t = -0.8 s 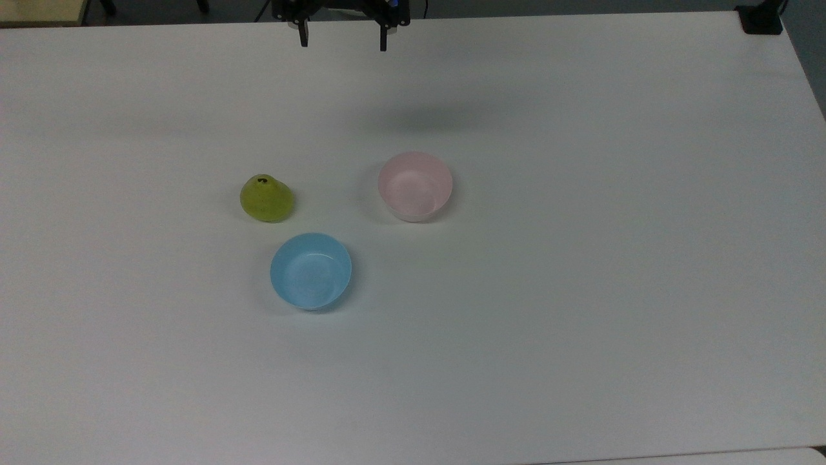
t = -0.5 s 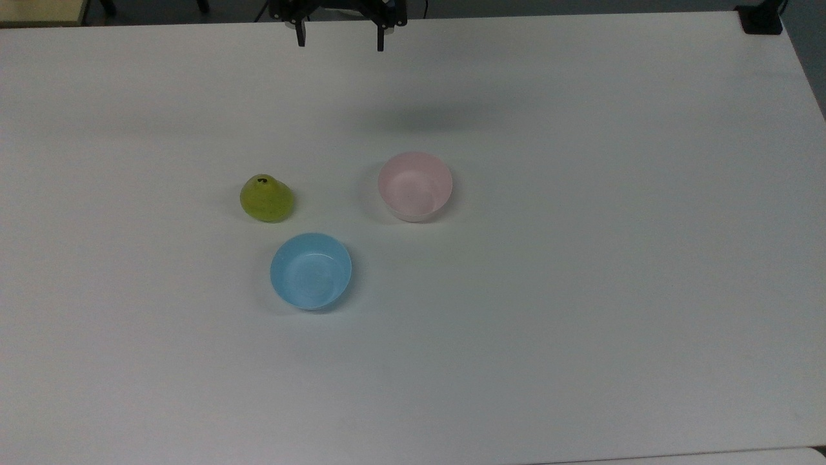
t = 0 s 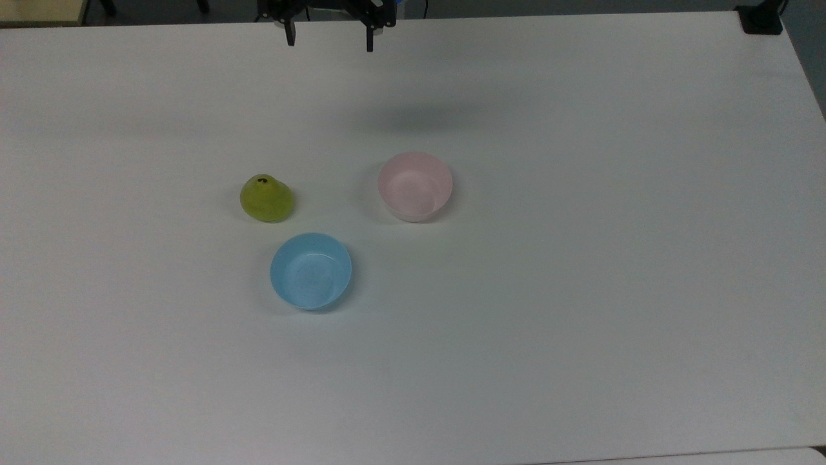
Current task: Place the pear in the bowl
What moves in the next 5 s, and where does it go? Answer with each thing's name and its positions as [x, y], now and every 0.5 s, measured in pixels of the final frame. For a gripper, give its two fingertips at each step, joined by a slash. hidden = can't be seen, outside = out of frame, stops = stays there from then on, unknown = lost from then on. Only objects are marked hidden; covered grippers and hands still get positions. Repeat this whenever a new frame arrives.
green pear: [267, 199] [267, 199] [267, 199] [267, 199] [267, 199] [267, 199] [265, 192] [267, 172] [311, 146] [389, 145] [424, 148]
black robot gripper: [292, 45]/[369, 52] [263, 54]/[342, 58] [243, 106]/[318, 108] [228, 152]/[298, 154] [227, 177]/[294, 178] [235, 197]/[295, 197] [235, 194]/[291, 193] [238, 175]/[293, 175] [282, 148]/[339, 149] [362, 146]/[416, 149] [399, 150]/[452, 152]

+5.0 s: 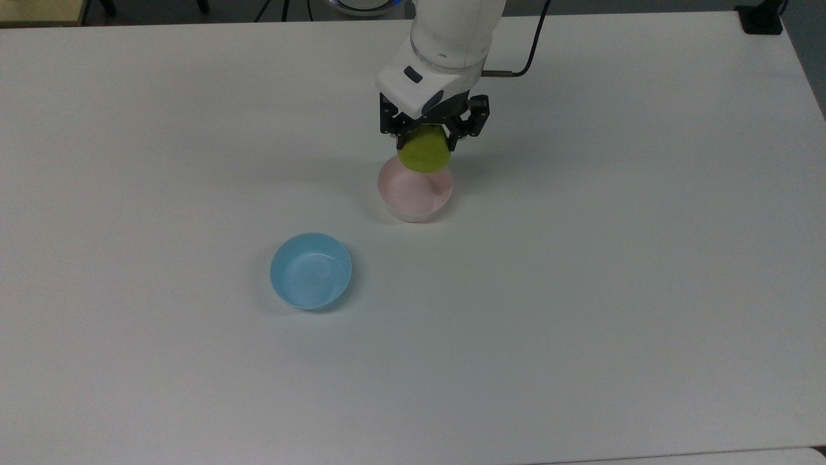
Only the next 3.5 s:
green pear: [423, 147] [429, 164] [428, 179] [421, 190] stops
black robot gripper: [399, 149]/[452, 151] [405, 164]/[457, 167] [403, 179]/[454, 182] [397, 191]/[446, 194] [390, 191]/[448, 195] [375, 154]/[440, 159] [328, 84]/[401, 91] [301, 49]/[378, 58]

